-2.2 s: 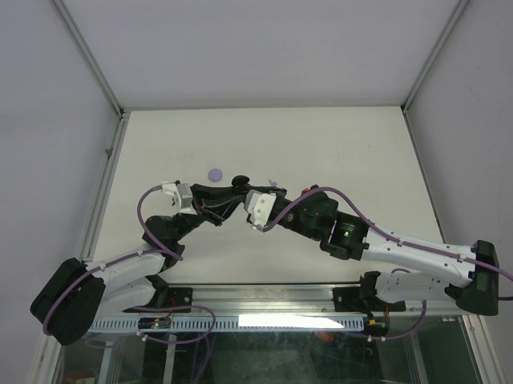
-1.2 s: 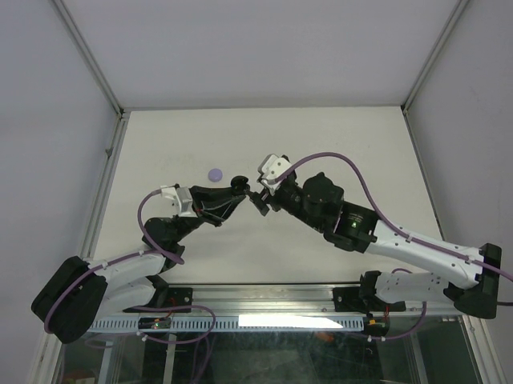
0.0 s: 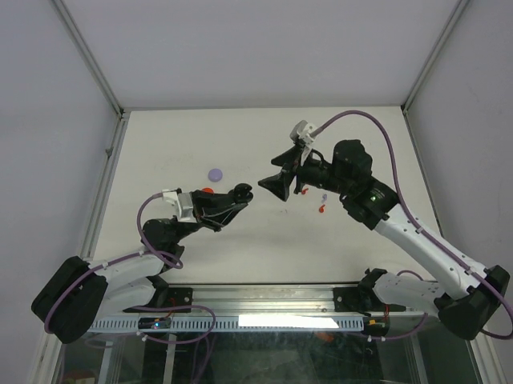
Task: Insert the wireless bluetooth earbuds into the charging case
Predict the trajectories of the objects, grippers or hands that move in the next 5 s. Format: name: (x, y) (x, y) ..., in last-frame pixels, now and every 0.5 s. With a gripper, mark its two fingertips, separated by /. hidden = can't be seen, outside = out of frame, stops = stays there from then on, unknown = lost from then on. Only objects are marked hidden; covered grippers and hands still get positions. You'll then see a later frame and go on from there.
black round charging case: (242, 192) (246, 190) (250, 187) (251, 181) (249, 169) stops
robot's left gripper: (244, 195)/(246, 201) (249, 193)/(252, 199) (252, 191)/(254, 197) (253, 171)/(257, 174) (249, 173)/(253, 172) (248, 174)/(253, 172) (240, 176)/(253, 171) (230, 184)/(248, 183) (229, 188)/(246, 192) (228, 192)/(242, 196) (230, 193)/(243, 196)
robot's right gripper: (259, 182)/(270, 162) (248, 196)/(252, 179) (254, 200)/(253, 183) (261, 185)/(274, 169) (280, 183)/(300, 173) (282, 183)/(303, 173) (282, 184)/(302, 173) (281, 187)/(301, 176) (280, 188)/(299, 177) (279, 189)/(299, 177) (277, 194)/(296, 184)

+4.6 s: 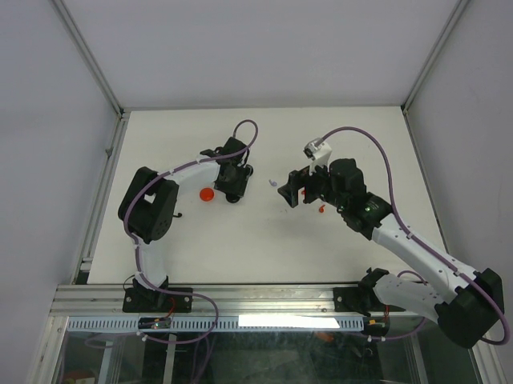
black round charging case: (232, 196) (238, 193) (250, 186) (263, 182) (266, 181) (267, 180) (268, 180) (270, 179) (270, 179) (268, 183) (268, 185)
robot's left gripper: (229, 193)/(241, 196) (232, 194)/(244, 195) (246, 184)/(257, 180) (258, 180)/(267, 174) (260, 176)/(269, 170) (258, 175)/(269, 170) (259, 175)/(271, 171) (252, 169)/(270, 168) (241, 157)/(257, 168) (255, 174)/(265, 190) (260, 177)/(268, 191)
robot's right gripper: (279, 189)/(298, 178) (275, 196)/(293, 185) (261, 200)/(277, 189) (261, 191)/(273, 183) (261, 184)/(269, 179) (262, 180)/(268, 176) (262, 179)/(265, 176) (265, 178)/(268, 175) (267, 181)/(269, 177) (267, 186)/(268, 182) (267, 192)/(268, 187)

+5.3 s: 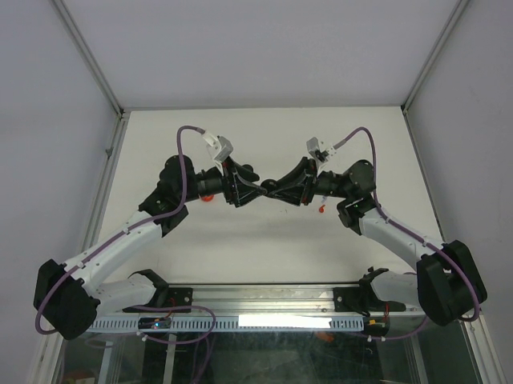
black round charging case: (269, 186) (268, 189) (266, 193) (269, 196) (270, 197) (271, 196) stops
robot's left gripper: (259, 177)/(266, 188) (258, 178)/(264, 188) (254, 174)/(261, 184) (221, 177)/(240, 182) (184, 201)/(211, 194) (172, 211)/(192, 206) (176, 212)/(188, 210) (176, 213)/(186, 212) (181, 214)/(187, 213) (182, 215)/(187, 215) (187, 211)/(191, 210)
robot's right gripper: (268, 193)/(268, 188) (266, 196)/(266, 191) (265, 201)/(264, 195) (268, 203)/(269, 197) (269, 204)/(270, 198) (270, 203)/(271, 197) stops

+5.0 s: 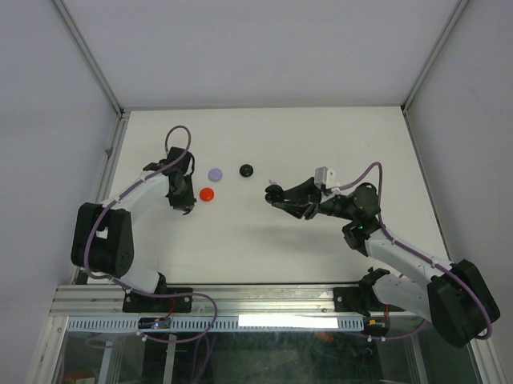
black round charging case: (274, 194) (274, 188) (273, 182) (272, 178) (272, 177) (272, 177) (272, 178) (272, 178) (272, 179) stops
black earbud: (187, 212) hidden (231, 171) (254, 175) (264, 177) hidden hidden hidden hidden hidden hidden
robot's left gripper: (187, 209)/(191, 209) (206, 176)/(209, 175) (227, 168)/(229, 168) (251, 170)/(252, 171) (264, 174)/(265, 174) (266, 175)/(267, 175) (266, 175)/(267, 175) (268, 177)/(269, 176) (266, 177)/(268, 176) (261, 178)/(266, 176) (225, 176)/(242, 172)
robot's right gripper: (272, 201)/(273, 195) (271, 195)/(273, 189) (270, 188)/(272, 182) (269, 184)/(271, 178) (268, 183)/(270, 177) (267, 184)/(270, 178) (267, 184)/(270, 178) (267, 184)/(270, 178) (267, 185)/(270, 179) (269, 185)/(271, 179) (272, 185)/(275, 180)

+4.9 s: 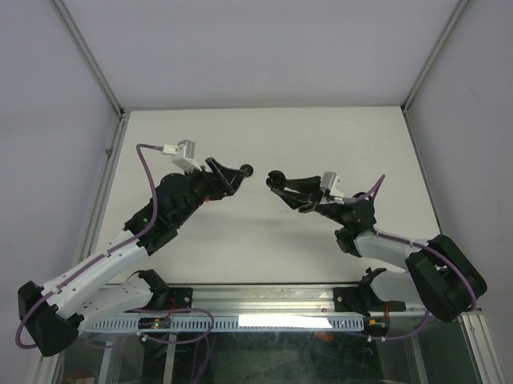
black round charging case: (276, 179) (278, 181) (279, 182) (279, 182) (279, 182) (279, 182) (279, 183) (278, 183) (272, 184) (267, 182) (264, 181)
black earbud: hidden (174, 201) (174, 201) (174, 201) (174, 201) (175, 202) (177, 201) (185, 196) (215, 182) (235, 176) hidden
robot's left gripper: (230, 175)/(245, 172) (183, 188)/(203, 183) (166, 195)/(180, 192) (171, 196)/(180, 194) (171, 196)/(180, 195) (170, 200)/(178, 198) (175, 200)/(178, 199) (183, 195)/(186, 194) (211, 177)/(213, 177) (233, 170)/(235, 170) (259, 180)/(260, 182)
robot's right gripper: (272, 185)/(275, 179) (275, 187)/(277, 181) (275, 187)/(278, 182) (276, 187)/(279, 182) (276, 187)/(279, 182) (276, 187)/(279, 182) (276, 187)/(279, 182) (275, 188)/(278, 183) (269, 189)/(272, 184) (264, 188)/(267, 182) (259, 186)/(262, 180)

